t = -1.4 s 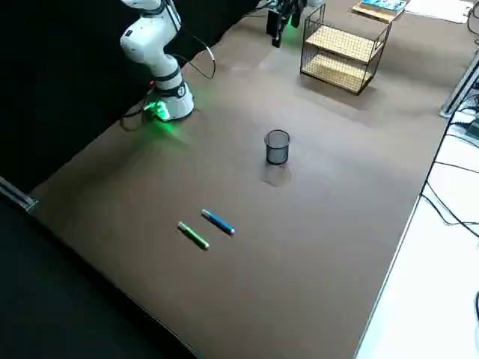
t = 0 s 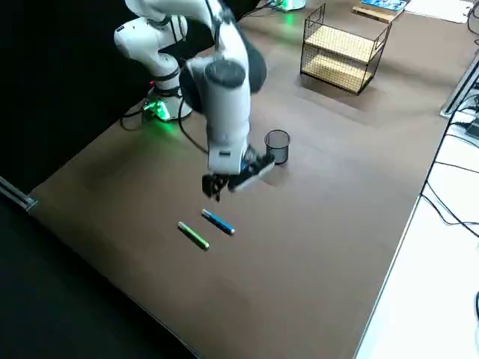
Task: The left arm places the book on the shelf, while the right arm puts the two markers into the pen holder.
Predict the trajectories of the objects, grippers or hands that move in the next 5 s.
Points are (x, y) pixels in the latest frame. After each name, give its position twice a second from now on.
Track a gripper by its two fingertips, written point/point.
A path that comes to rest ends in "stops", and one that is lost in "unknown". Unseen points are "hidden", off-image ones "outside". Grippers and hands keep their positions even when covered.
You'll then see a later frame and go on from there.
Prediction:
blue marker: (218, 222) (218, 222) (218, 222) (218, 222) (218, 222) (228, 212) (239, 200) hidden hidden hidden hidden
left gripper: (213, 199)/(237, 178) (212, 209)/(233, 192) (211, 220)/(229, 205) (212, 228)/(225, 217) (214, 227)/(221, 220) (227, 218)/(233, 209) (242, 209)/(246, 197) (255, 173)/(257, 163) (267, 137)/(267, 128) (277, 123)/(274, 116) (284, 126)/(279, 121)

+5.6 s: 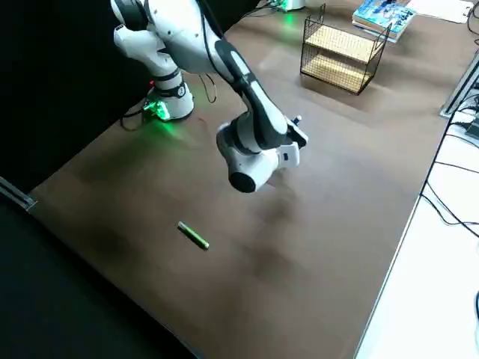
blue marker: (288, 131) hidden hidden hidden hidden (280, 143) stops
green marker: (193, 236) (193, 236) (193, 236) (193, 236) hidden hidden hidden hidden hidden hidden (258, 168)
book with blue cover: (384, 17) (378, 12) (373, 8) (367, 7) (361, 16) (356, 24) (353, 29) (351, 33) stops
left gripper: (290, 133)/(284, 128) (288, 135)/(276, 124) (286, 136)/(268, 121) (271, 151)/(255, 132) (229, 192)/(232, 174) (186, 234)/(210, 216) (185, 243)/(206, 227) (188, 244)/(204, 231) (193, 241)/(202, 233) (218, 220)/(224, 210) (250, 192)/(255, 178)
right gripper: (388, 3)/(394, 7) outside outside outside outside (361, 13)/(364, 16) (358, 18)/(363, 20) (358, 21)/(371, 17) (360, 24)/(384, 11) (362, 26)/(389, 10) (365, 28)/(391, 11)

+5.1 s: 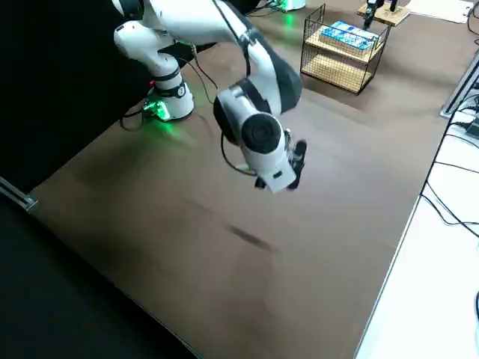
green marker: (258, 168) (267, 145) (273, 132) (275, 136) (276, 139) (277, 141) stops
left gripper: (259, 185)/(263, 170) (271, 150)/(268, 141) (279, 131)/(271, 125) (282, 133)/(271, 127) (285, 136)/(270, 128) (288, 131)/(279, 122) (290, 117)/(299, 106) (292, 104)/(319, 90) (290, 76)/(318, 57) (285, 59)/(309, 39) (279, 47)/(301, 27)
right gripper: (366, 28)/(392, 11) (386, 26)/(402, 7) (397, 25)/(408, 4) outside outside outside outside outside outside outside outside

